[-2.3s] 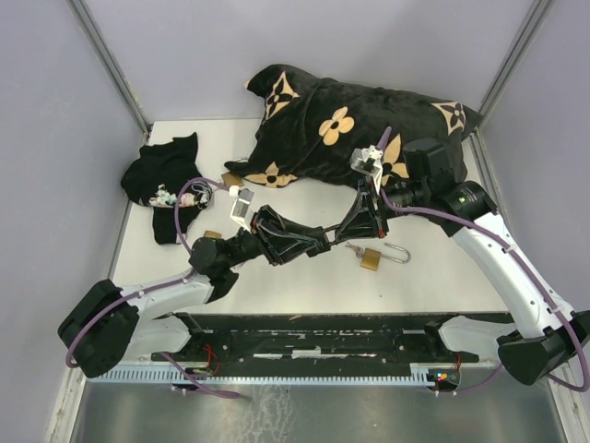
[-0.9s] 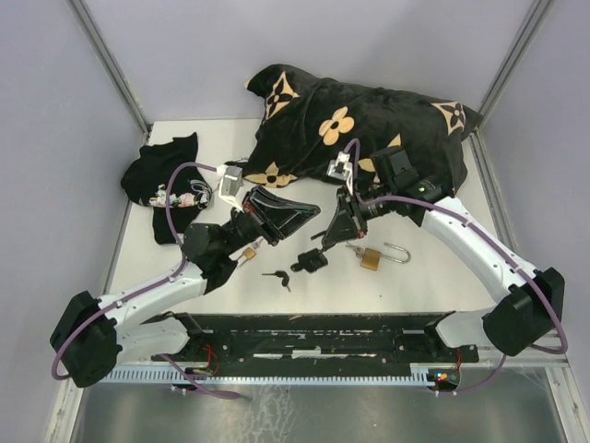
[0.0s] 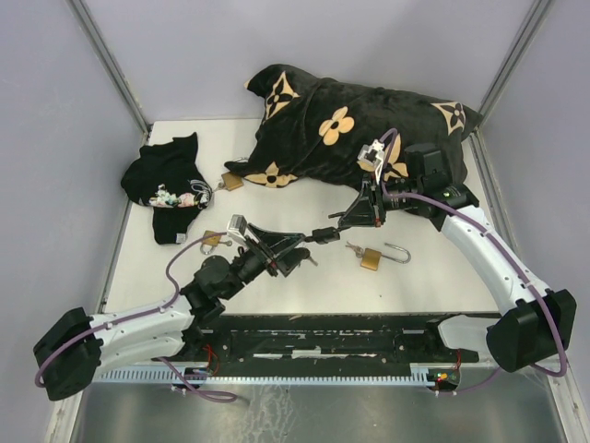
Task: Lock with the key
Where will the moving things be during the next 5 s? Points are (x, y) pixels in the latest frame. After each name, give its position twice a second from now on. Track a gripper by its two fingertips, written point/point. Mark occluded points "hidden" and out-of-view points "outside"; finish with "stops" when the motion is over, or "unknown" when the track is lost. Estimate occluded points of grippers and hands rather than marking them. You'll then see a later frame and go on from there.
robot's left gripper: (308, 248)/(304, 234) (320, 251)/(314, 228) (328, 244)/(322, 225) (327, 241)/(322, 225) (332, 242)/(326, 224) (332, 235)/(328, 225) (327, 229)/(326, 224) (322, 222)/(320, 222) (324, 217)/(323, 219) (324, 220)/(322, 224) (329, 227)/(329, 230)
robot's right gripper: (340, 220)/(340, 220) (340, 222)/(340, 222) (340, 225)/(340, 224) (340, 225)/(340, 224) (342, 226)/(342, 225) (343, 232)/(343, 231) (342, 227)/(342, 227) (340, 220)/(340, 219) (338, 221)/(338, 220) stops

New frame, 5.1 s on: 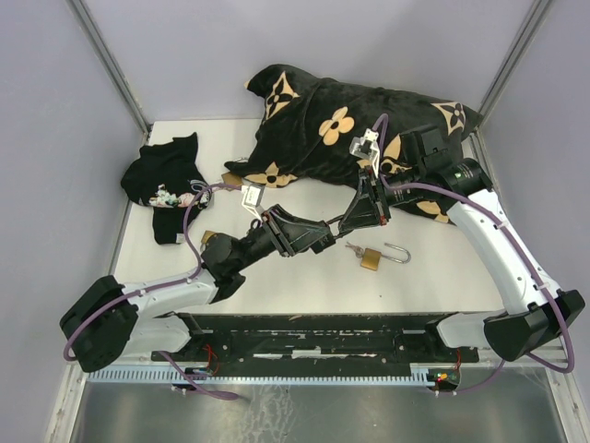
black padlock: (327, 234) (327, 238) (327, 247) (325, 249) (323, 249) (323, 250) (323, 252) (324, 254) (323, 241) (325, 230) (325, 228)
robot's left gripper: (330, 227)/(329, 230) (328, 228)/(328, 232) (330, 237)/(329, 243) (331, 245)/(330, 252) (326, 240)/(326, 247) (324, 239)/(325, 247) (326, 241)/(326, 249) (328, 243)/(328, 251) (322, 224)/(323, 230) (311, 221)/(311, 232) (311, 222)/(313, 238)
robot's right gripper: (339, 225)/(339, 225) (338, 226)/(338, 226) (339, 239)/(339, 238) (339, 245)/(339, 244) (335, 241)/(335, 240) (333, 241)/(333, 240) (333, 243)/(333, 242) (332, 247)/(332, 246) (332, 226)/(332, 226) (336, 211)/(336, 211) (335, 207)/(335, 207)

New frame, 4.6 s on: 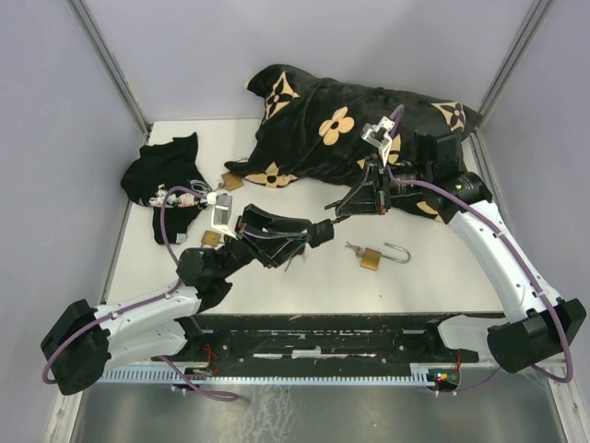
black-headed keys: (297, 252) (304, 251) (307, 248) (307, 246) (309, 244) (307, 243) (305, 243) (307, 242) stops
robot's left gripper: (311, 221)/(310, 233) (308, 222)/(310, 239) (298, 218)/(308, 244) (306, 238)/(305, 246) (328, 257)/(328, 251) (329, 238)/(321, 225) (323, 233)/(313, 218) (329, 226)/(319, 213) (331, 221)/(322, 211) (341, 224)/(332, 213) (340, 226)/(330, 214)
robot's right gripper: (336, 209)/(336, 209) (335, 208)/(335, 207) (335, 210)/(335, 210) (337, 212)/(337, 212) (337, 212)/(337, 212) (337, 211)/(337, 210) (336, 215)/(336, 214) (337, 221)/(337, 220) (338, 220)/(338, 220) (342, 218)/(342, 218) (344, 223)/(344, 222)

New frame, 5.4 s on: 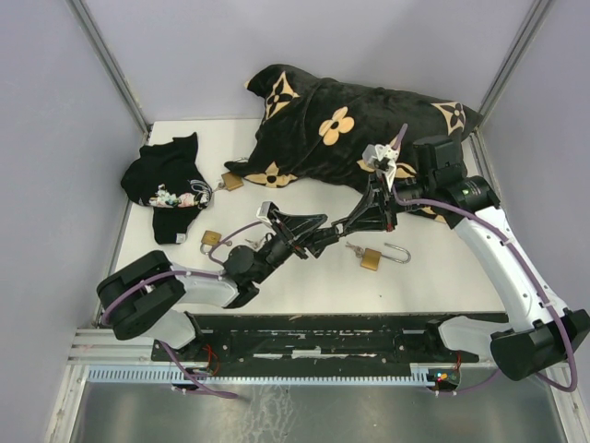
robot's left gripper: (337, 228)/(327, 216) (330, 227)/(321, 217) (330, 227)/(321, 218) (321, 226)/(312, 220) (320, 226)/(319, 227) (320, 226)/(321, 226) (321, 226)/(322, 227) (326, 230)/(327, 234) (329, 235)/(329, 239) (325, 233)/(324, 237) (324, 230)/(323, 235)
robot's right gripper: (344, 225)/(344, 225) (344, 231)/(344, 230) (341, 226)/(341, 226) (336, 215)/(336, 215) (335, 214)/(335, 213) (336, 216)/(336, 215) (336, 217)/(336, 217) (338, 224)/(338, 223) (339, 230)/(338, 229) (336, 228)/(336, 228) (334, 226)/(334, 225)

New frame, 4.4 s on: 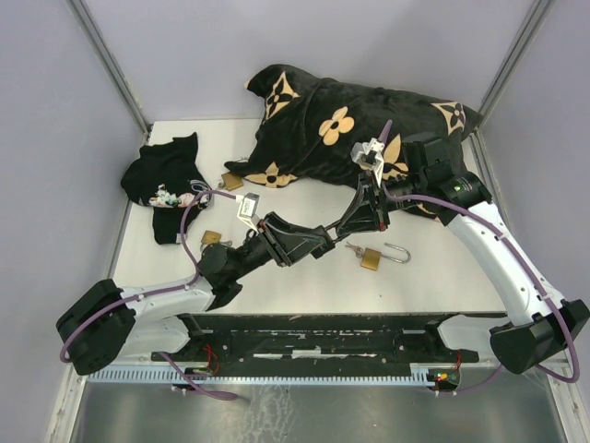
black padlock: (325, 238) (324, 236) (322, 239) (312, 270) (289, 307) stops
black-headed keys: hidden hidden hidden hidden (289, 249) (285, 254) (281, 259) (272, 270) (288, 259) (322, 236) (329, 226)
robot's left gripper: (325, 233)/(325, 238) (324, 230)/(323, 235) (322, 230)/(322, 234) (320, 232)/(320, 236) (310, 220)/(311, 222) (305, 225)/(306, 226) (304, 230)/(306, 231) (285, 243)/(289, 240) (294, 247)/(302, 243) (302, 225)/(325, 226) (284, 254)/(299, 257)
robot's right gripper: (336, 229)/(336, 228) (334, 225)/(334, 225) (333, 226)/(333, 224) (331, 225)/(331, 221) (331, 230)/(331, 227) (332, 230)/(332, 226) (331, 240)/(332, 232) (325, 284)/(323, 263) (327, 279)/(328, 257) (340, 262)/(344, 241) (339, 264)/(342, 243)

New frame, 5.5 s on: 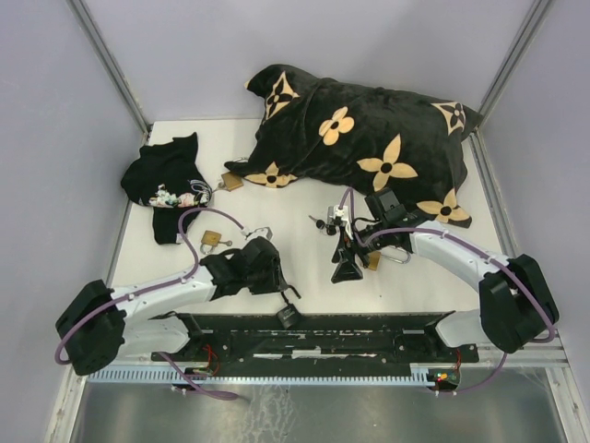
black padlock: (289, 309) (289, 309) (294, 297) (309, 257) (315, 244) (316, 239) (312, 242) (312, 249) (312, 252) (308, 254) (304, 257)
robot's left gripper: (273, 288)/(285, 286) (279, 293)/(285, 292) (289, 276)/(289, 276) (300, 245)/(300, 245) (307, 236)/(307, 236) (303, 228)/(308, 228) (298, 244)/(309, 252) (309, 240)/(314, 249) (315, 245)/(318, 249) (316, 242)/(318, 244) (314, 244)/(314, 245)
robot's right gripper: (332, 280)/(333, 261) (332, 280)/(333, 260) (333, 274)/(335, 256) (324, 262)/(329, 240) (314, 260)/(316, 235) (315, 251)/(317, 243) (313, 254)/(312, 247) (316, 264)/(314, 258) stops

